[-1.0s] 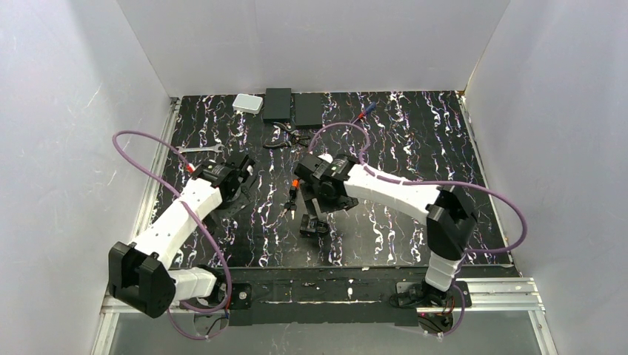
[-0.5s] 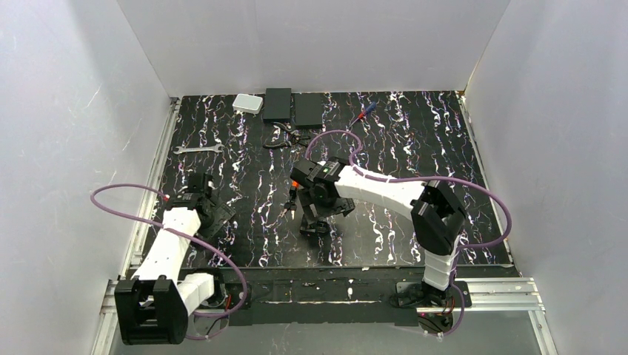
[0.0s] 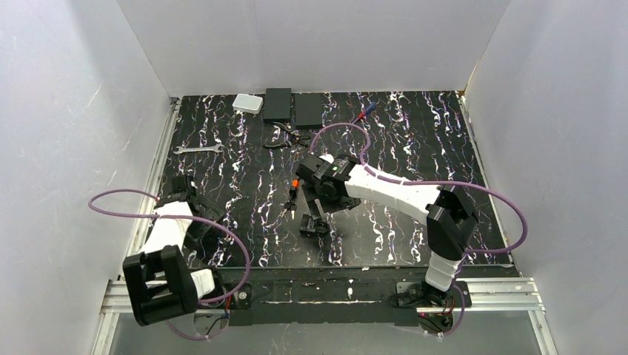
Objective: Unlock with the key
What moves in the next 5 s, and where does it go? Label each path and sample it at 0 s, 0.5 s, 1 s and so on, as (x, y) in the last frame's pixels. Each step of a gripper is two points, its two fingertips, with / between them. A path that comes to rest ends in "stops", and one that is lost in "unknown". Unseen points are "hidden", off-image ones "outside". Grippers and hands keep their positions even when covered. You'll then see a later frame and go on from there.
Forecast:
small key: (210, 221) (210, 221) (210, 221) (210, 221) (210, 221) (210, 221) (210, 221) (210, 221) (210, 220) (214, 216) (237, 206)
robot's left gripper: (199, 246)/(218, 225) (200, 243)/(214, 227) (206, 236)/(211, 232) (228, 219)/(230, 218) (258, 224)/(260, 224) (232, 224)/(255, 217) (204, 221)/(223, 209) (200, 219)/(212, 210) (203, 215)/(209, 210) (209, 212)/(214, 207) (230, 203)/(235, 198)
robot's right gripper: (322, 217)/(348, 207) (338, 217)/(366, 209) (355, 209)/(383, 206) (353, 208)/(381, 204) (345, 203)/(372, 199) (342, 204)/(369, 200) (350, 207)/(378, 204) (352, 208)/(380, 204) (353, 210)/(381, 206) (347, 199)/(376, 196) (324, 188)/(352, 182)

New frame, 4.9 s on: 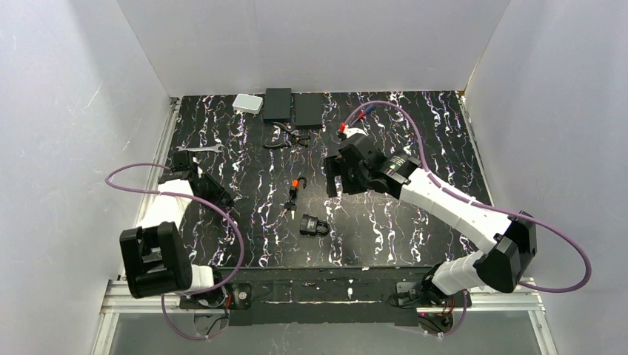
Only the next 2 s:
small key: (233, 208) (268, 195) (286, 184) (291, 179) (291, 178)
robot's left gripper: (227, 204)/(231, 199) (262, 200)/(266, 194) (281, 181)/(284, 175) (284, 179)/(287, 172) (280, 182)/(288, 168)
robot's right gripper: (328, 190)/(356, 184) (290, 186)/(315, 177) (282, 182)/(301, 176) (289, 185)/(293, 184) (289, 185)/(289, 185)

